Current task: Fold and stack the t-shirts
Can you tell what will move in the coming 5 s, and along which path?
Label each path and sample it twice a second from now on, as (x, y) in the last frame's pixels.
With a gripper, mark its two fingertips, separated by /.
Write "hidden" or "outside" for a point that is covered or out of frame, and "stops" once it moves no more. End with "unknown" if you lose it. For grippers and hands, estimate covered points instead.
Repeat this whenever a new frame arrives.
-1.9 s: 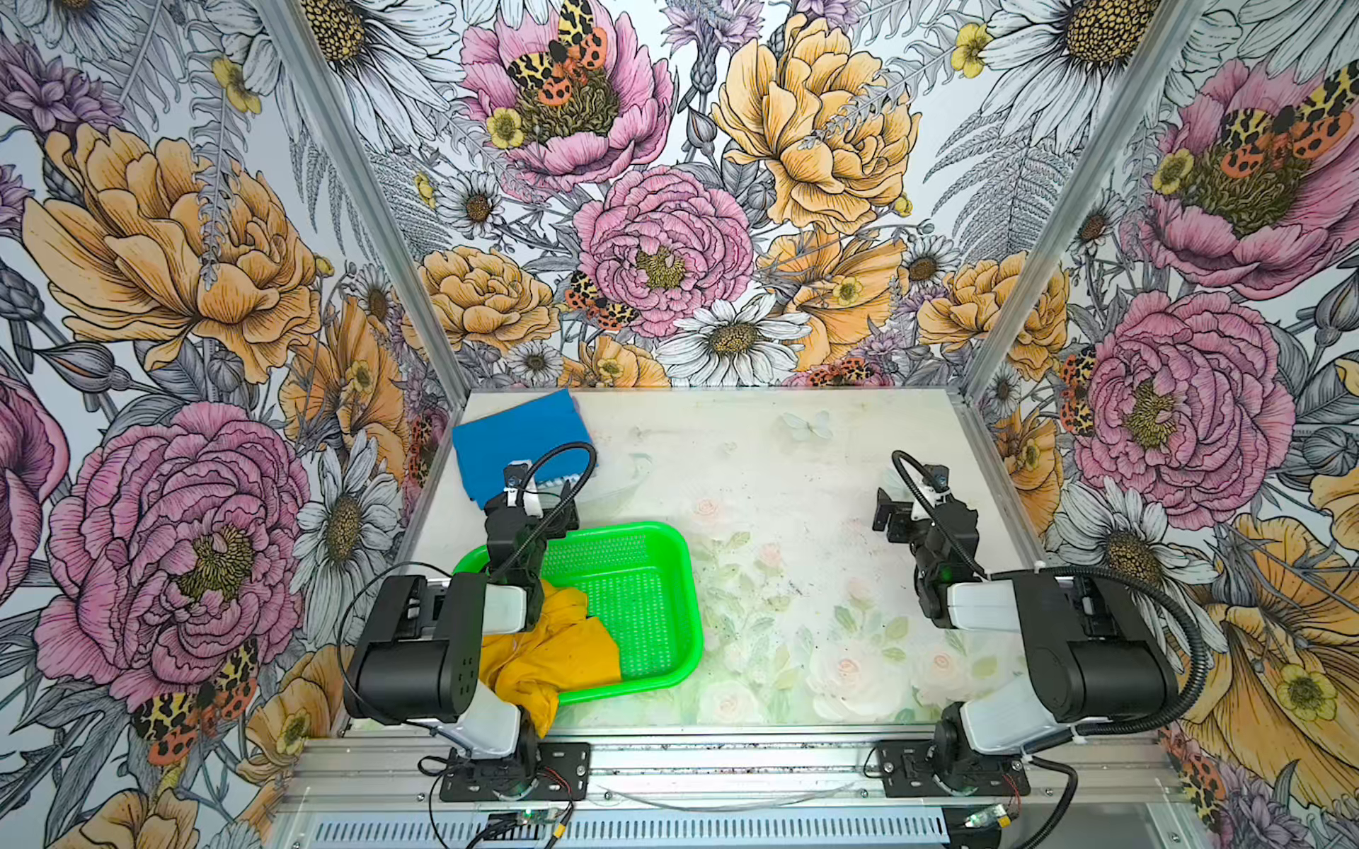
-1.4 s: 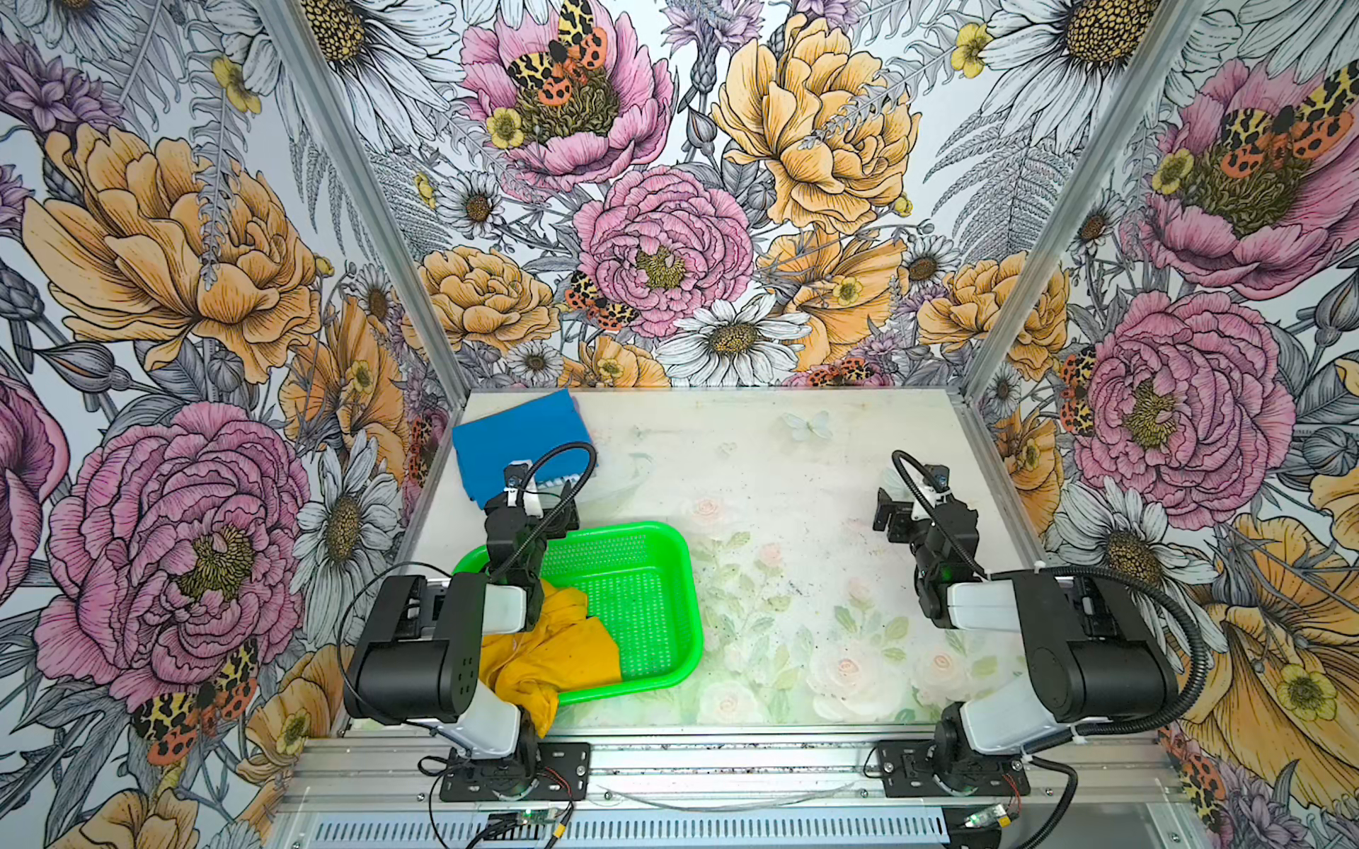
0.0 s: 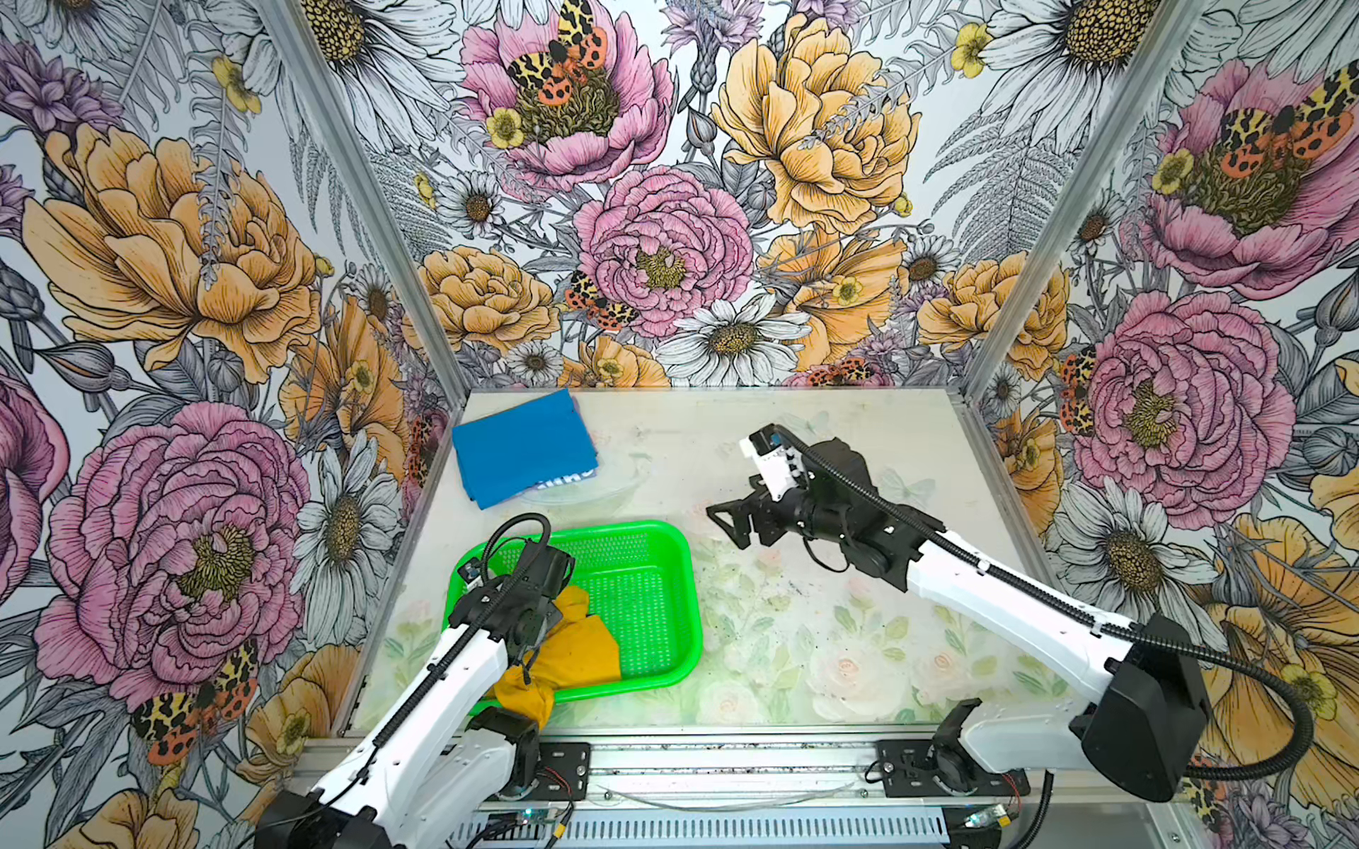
yellow t-shirt: (544, 652) (519, 573) (493, 489) (538, 476) (448, 518) (438, 541) (520, 543) (561, 563) (626, 567) (707, 550) (777, 503)
green plastic basket: (575, 611) (592, 606) (609, 600) (771, 547) (839, 526) (851, 510) (860, 486) (908, 464) (956, 446) stops
left gripper: (524, 662)/(550, 637) (485, 511)/(503, 499) (442, 350)/(453, 353) (422, 309)/(430, 316) (373, 341)/(381, 348) (383, 378)/(392, 383) (442, 410)/(450, 414) (573, 441)/(580, 446) (699, 469)/(705, 475) (739, 435)/(746, 441) (639, 350)/(646, 357)
right gripper: (707, 512)/(741, 545) (670, 534)/(695, 561) (642, 551)/(654, 571) (785, 511)/(793, 525) (813, 499)/(820, 517) (761, 522)/(770, 547) (699, 558)/(711, 588) (768, 477)/(773, 506) (824, 448)/(826, 475) (859, 418)/(856, 448) (919, 412)/(922, 448)

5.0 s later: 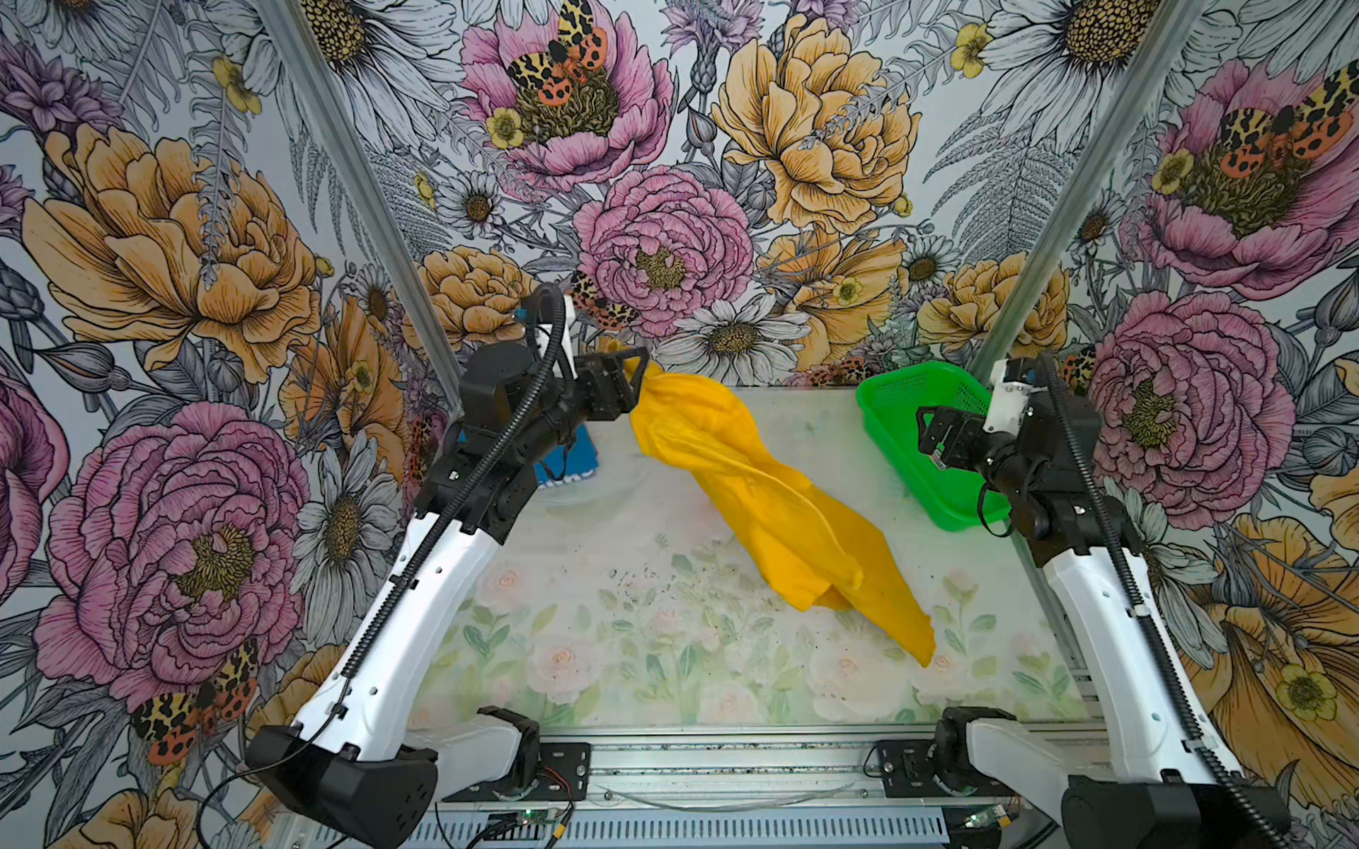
yellow t-shirt: (777, 503) (754, 560) (754, 560) (752, 559) (736, 549) (711, 553) (696, 549) (688, 543) (688, 543) (688, 543) (694, 516)
left gripper: (639, 350)/(646, 357) (643, 492)/(659, 510) (700, 580)/(707, 601) (708, 589)/(713, 602) (622, 541)/(626, 548) (566, 541)/(570, 547) (546, 543)/(551, 549) (536, 540)/(540, 546) (539, 540)/(544, 546) (539, 537)/(544, 543) (526, 481)/(531, 487)
right gripper: (919, 412)/(922, 448) (842, 515)/(848, 551) (820, 571)/(824, 607) (831, 573)/(835, 610) (814, 589)/(820, 622) (797, 603)/(805, 636) (822, 530)/(826, 564) (828, 491)/(830, 524) (780, 528)/(785, 559) (755, 536)/(762, 565) (829, 497)/(832, 514)

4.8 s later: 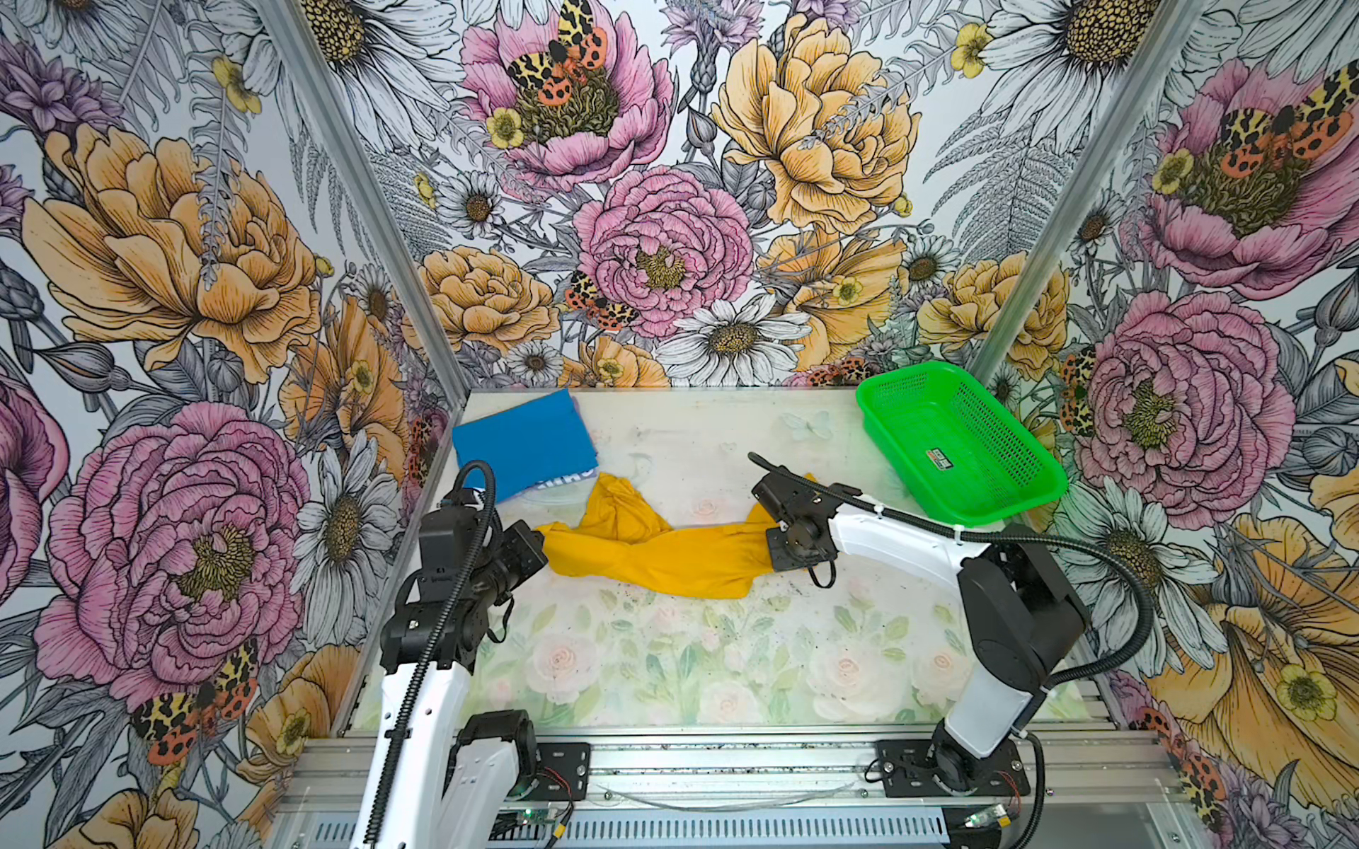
yellow t-shirt: (688, 543) (701, 484) (637, 446) (670, 483) (668, 470) (655, 541) (704, 613) (725, 623) (734, 592) stops
left gripper: (539, 537)/(544, 543) (510, 416)/(516, 422) (380, 306)/(389, 312) (405, 296)/(413, 302) (397, 319)/(406, 325) (340, 396)/(352, 402) (433, 356)/(443, 363) (603, 434)/(607, 441) (630, 422)/(634, 428) (686, 385)/(690, 391) (611, 412)/(615, 418)
right gripper: (769, 541)/(775, 567) (898, 446)/(898, 454) (985, 403)/(987, 412) (962, 392)/(964, 400) (1013, 411)/(1012, 420) (1095, 442)/(1088, 454) (1050, 422)/(1044, 432) (864, 464)/(865, 473) (865, 449)/(868, 458) stops

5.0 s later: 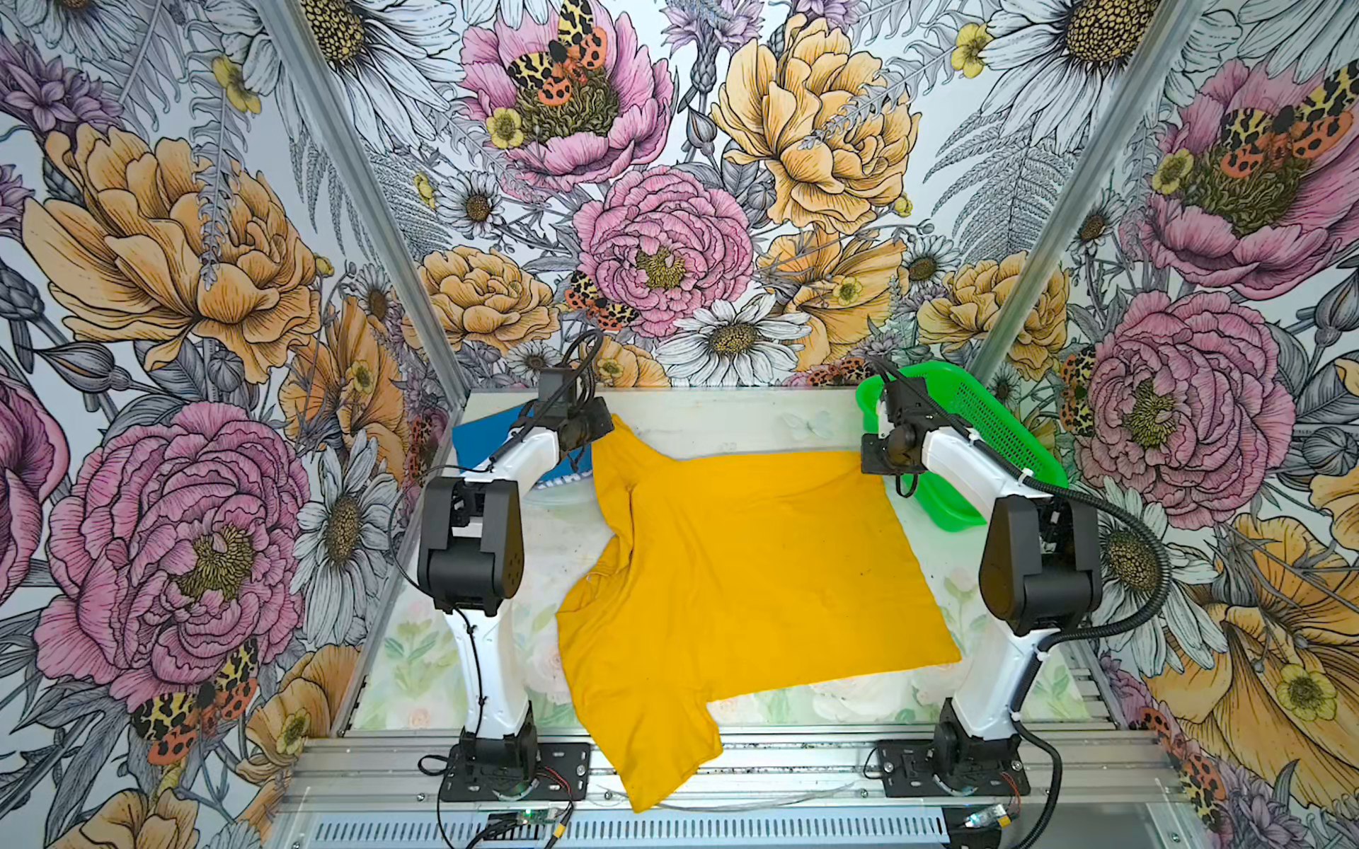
yellow t-shirt: (735, 586) (733, 565) (730, 543) (729, 550) (727, 556) (726, 558) (726, 558) (725, 563) (711, 602) (702, 628) (711, 605)
left gripper: (605, 414)/(609, 420) (640, 409)/(644, 415) (675, 403)/(679, 410) (648, 414)/(652, 420) (620, 424)/(625, 431) (607, 453)/(614, 462) (604, 492)/(614, 507) (603, 534)/(615, 555) (615, 610)/(626, 642) (621, 646)/(631, 683) (606, 522)/(613, 542)
right gripper: (864, 450)/(866, 458) (870, 456)/(872, 465) (875, 463)/(877, 471) (873, 474)/(876, 483) (871, 486)/(875, 494) (865, 501)/(871, 512) (855, 519)/(864, 534) (842, 538)/(853, 559) (814, 575)/(828, 599) (796, 589)/(812, 613) (815, 510)/(827, 526)

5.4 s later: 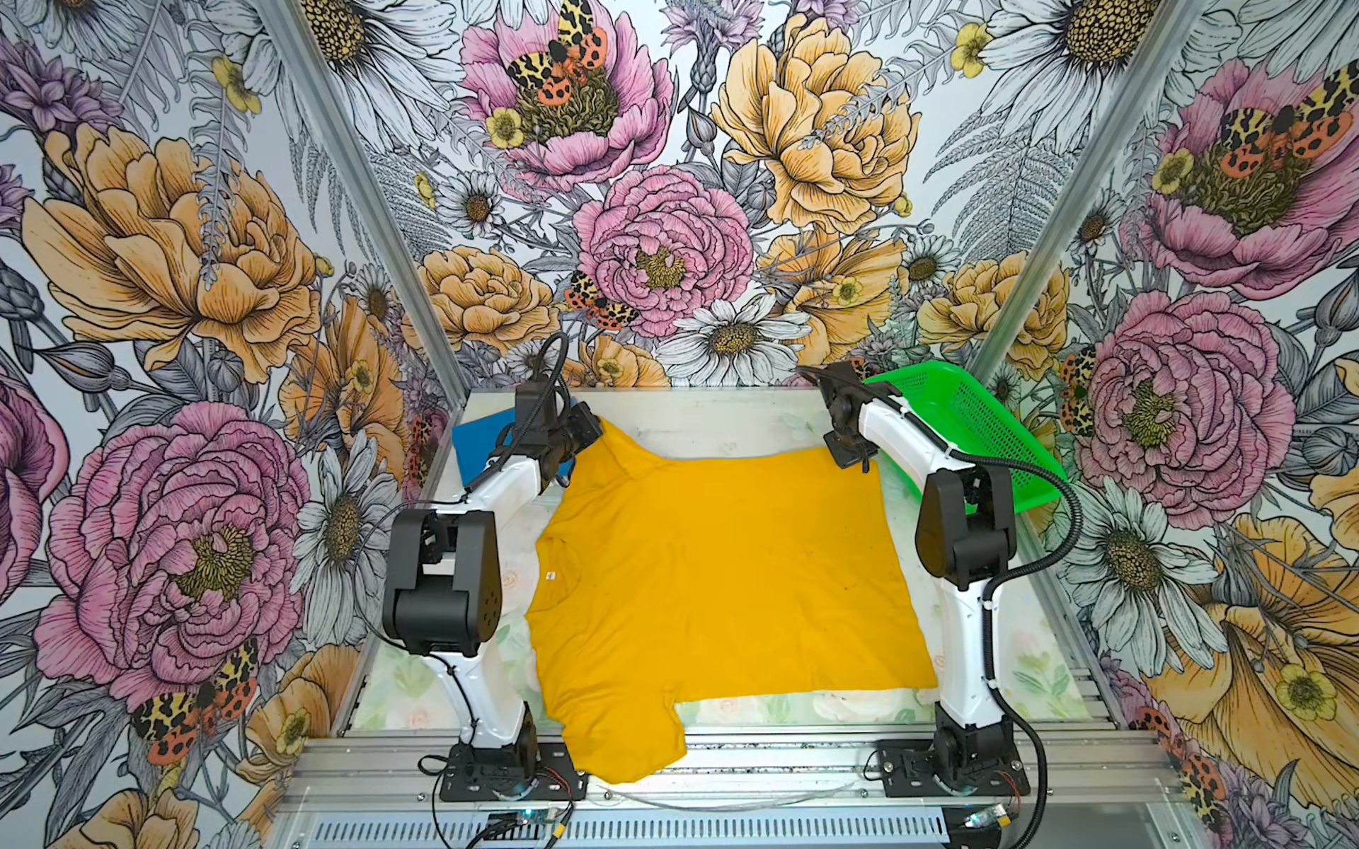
left gripper: (595, 422)/(599, 429) (601, 427)/(605, 433) (587, 477)/(592, 485) (576, 516)/(581, 524) (570, 541)/(575, 551) (567, 534)/(581, 546) (557, 511)/(585, 525) (542, 516)/(571, 533) (529, 519)/(558, 538) stops
right gripper: (830, 446)/(839, 456) (832, 452)/(841, 463) (845, 476)/(853, 487) (849, 493)/(858, 504) (850, 505)/(860, 521) (854, 494)/(863, 521) (827, 483)/(833, 515) (751, 524)/(761, 550) (681, 558)/(693, 579) (642, 564)/(653, 588) (638, 560)/(649, 587)

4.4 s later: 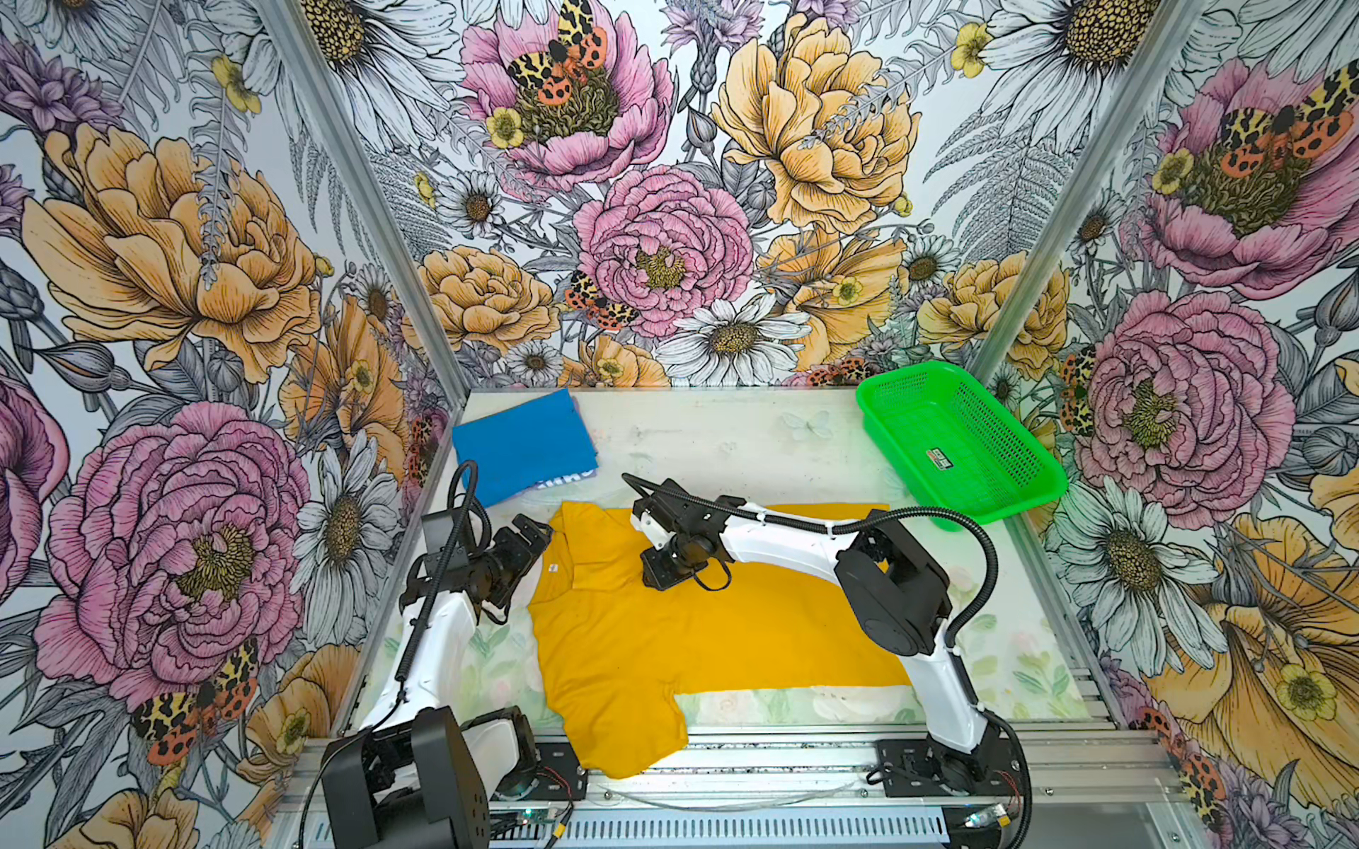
yellow t-shirt: (716, 609) (716, 609) (716, 609) (716, 609) (716, 609) (716, 609) (716, 609) (716, 609) (712, 604) (705, 588) (701, 575)
left gripper: (520, 516)/(550, 533) (520, 516)/(550, 533) (520, 516)/(550, 533) (520, 515)/(550, 532) (543, 500)/(570, 518) (558, 481)/(580, 502) (560, 500)/(580, 497) (560, 515)/(574, 502) (553, 508)/(562, 501) (543, 489)/(559, 478) (539, 473)/(567, 456)
right gripper: (643, 565)/(654, 588) (639, 561)/(650, 587) (634, 557)/(646, 586) (650, 566)/(660, 595) (730, 535)/(735, 564) (818, 491)/(819, 520) (855, 480)/(855, 508) (863, 487)/(864, 506) (860, 488)/(862, 498) (851, 461)/(852, 479) (847, 437)/(845, 465)

